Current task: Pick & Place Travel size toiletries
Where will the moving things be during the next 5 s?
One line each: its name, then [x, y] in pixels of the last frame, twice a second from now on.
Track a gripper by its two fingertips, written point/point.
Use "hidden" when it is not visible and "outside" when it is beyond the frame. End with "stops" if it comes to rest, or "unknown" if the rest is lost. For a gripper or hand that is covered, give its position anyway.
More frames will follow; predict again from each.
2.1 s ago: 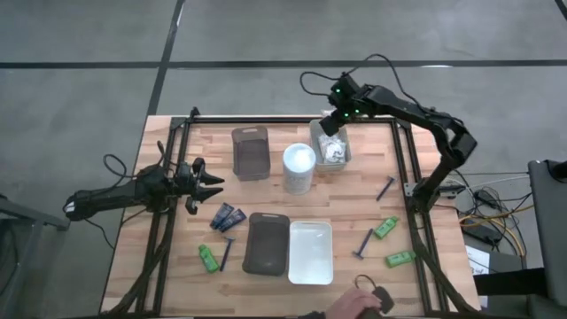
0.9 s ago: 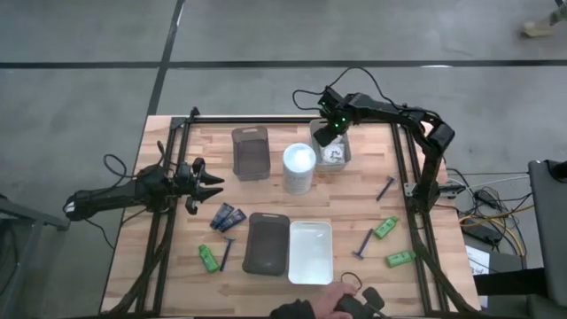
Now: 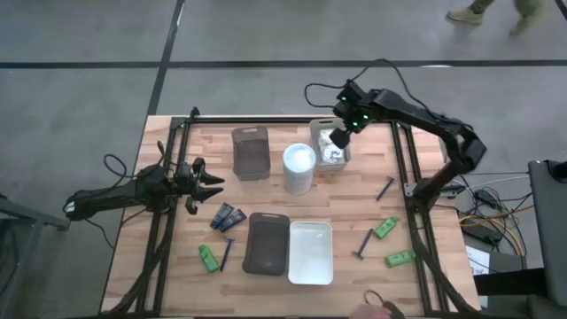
robot's right gripper: [336, 139]/[345, 129] [349, 162]/[357, 149] [341, 189]/[342, 172] [349, 218]/[348, 204] [378, 224]/[381, 210] [376, 241]/[373, 227] [376, 254]/[367, 243] [365, 254]/[356, 247] [364, 254]/[358, 249] [361, 254]/[359, 252] [367, 258]/[366, 257]

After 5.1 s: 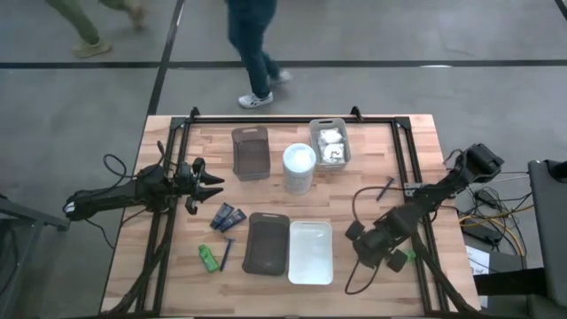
blue disposable razor: hidden [370, 249] [360, 251] [337, 251] [313, 233] [312, 230] [316, 230] [318, 230] stops
white plastic bin: [310, 253] [310, 253] [310, 253] [310, 253] [310, 253] [311, 253] [312, 253] [314, 250] [316, 247] [318, 245] [319, 243]
robot's right gripper: [368, 257]/[367, 256] [369, 258]/[368, 257] [357, 258]/[356, 257] [331, 261]/[330, 260] [302, 234]/[302, 232] [303, 233]/[303, 231] [309, 235]/[309, 233] [312, 235]/[312, 233] [312, 235]/[312, 229] [314, 236]/[314, 226] [321, 232]/[321, 223]

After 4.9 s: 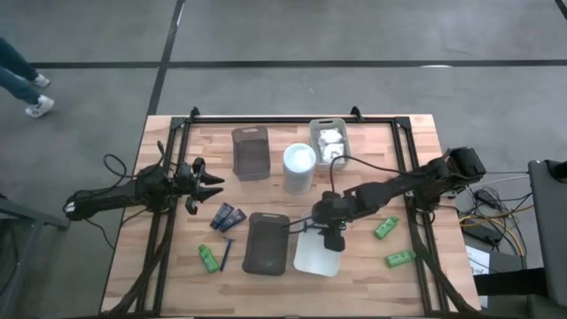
robot's right gripper: [319, 233]/[319, 224] [333, 225]/[333, 218] [359, 216]/[361, 212] [375, 207]/[377, 206] [379, 196]/[383, 197] [380, 197]/[386, 200] [379, 194]/[383, 196] [380, 195]/[383, 197] [377, 193]/[382, 196] stops

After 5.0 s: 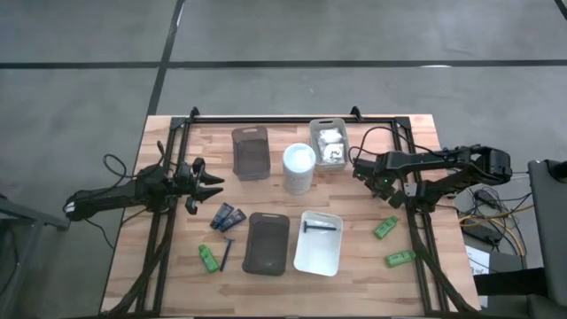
blue disposable razor: [382, 188] [381, 188] [377, 191] [367, 197] [360, 203] [356, 205] [352, 201] [342, 203] [333, 213] [324, 223] [318, 227]
robot's right gripper: [374, 193]/[378, 197] [374, 194]/[375, 195] [370, 198]/[372, 198] [369, 208]/[371, 206] [369, 211]/[370, 210] [368, 213]/[368, 212] [361, 208]/[361, 207] [348, 209]/[348, 207] [335, 220]/[334, 218] [329, 231]/[329, 228] [328, 234]/[328, 232]

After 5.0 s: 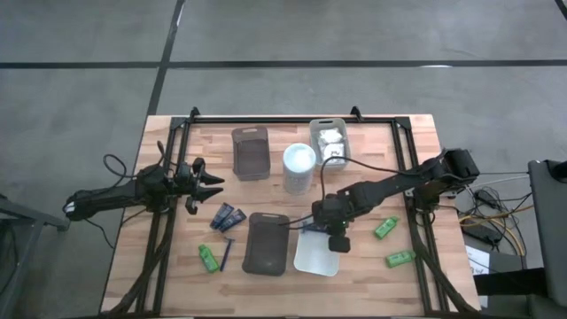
robot's right gripper: [328, 234]/[328, 232] [331, 236]/[331, 233] [330, 235]/[330, 232] [332, 236]/[332, 229] [346, 233]/[345, 224] [380, 233]/[379, 225] [410, 251]/[405, 238] [413, 264]/[405, 245] [409, 265]/[401, 246] [405, 263]/[399, 247] [404, 259]/[400, 249]

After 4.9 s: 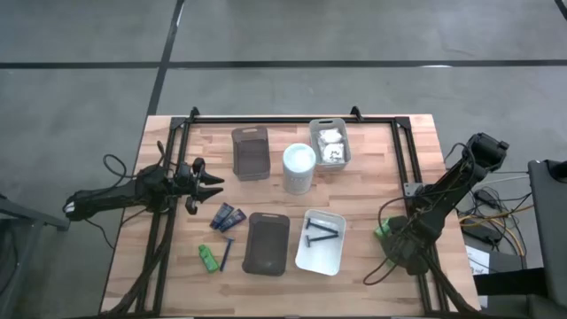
small green bottle: [400, 258] [396, 264] [392, 271] [368, 264] [340, 247] [320, 223] [306, 199] [292, 175] [293, 168] stops
robot's left gripper: [224, 181]/[223, 189] [224, 181]/[223, 189] [224, 181]/[223, 189] [224, 181]/[223, 189] [224, 181]/[223, 189] [224, 181]/[223, 189] [224, 181]/[223, 189] [216, 160]/[214, 163] [234, 158]/[233, 157] [264, 156]/[266, 156] [281, 154]/[284, 153]
robot's right gripper: [404, 259]/[400, 248] [402, 266]/[398, 256] [398, 277]/[394, 267] [377, 274]/[374, 264] [347, 256]/[345, 246] [307, 233]/[308, 224] [297, 213]/[297, 204] [294, 183]/[296, 174] [292, 171]/[294, 162] stops

